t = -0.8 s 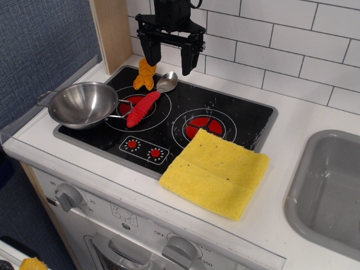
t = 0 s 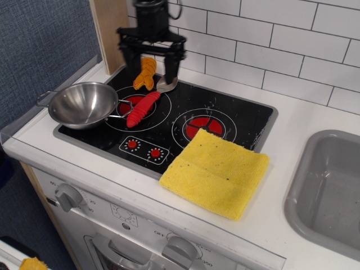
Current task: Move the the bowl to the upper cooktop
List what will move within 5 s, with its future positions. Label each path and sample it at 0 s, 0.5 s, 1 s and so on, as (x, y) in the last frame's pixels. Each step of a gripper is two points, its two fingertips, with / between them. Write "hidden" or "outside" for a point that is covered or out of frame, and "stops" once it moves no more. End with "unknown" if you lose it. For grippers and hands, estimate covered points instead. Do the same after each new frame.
steel bowl with wire handles: (83, 105) (83, 105) (83, 105) (83, 105) (82, 105) (82, 98) (118, 76) (190, 74) (214, 97) (228, 104) (219, 103)
black robot gripper: (134, 75)/(169, 84) (101, 80)/(139, 83) (85, 90)/(125, 88) (95, 101)/(129, 98) (102, 105)/(125, 102) (106, 98)/(118, 96) (137, 71)/(148, 71) (210, 71)/(221, 76) (235, 101)/(246, 105) (245, 124)/(261, 129) (217, 121)/(248, 130)

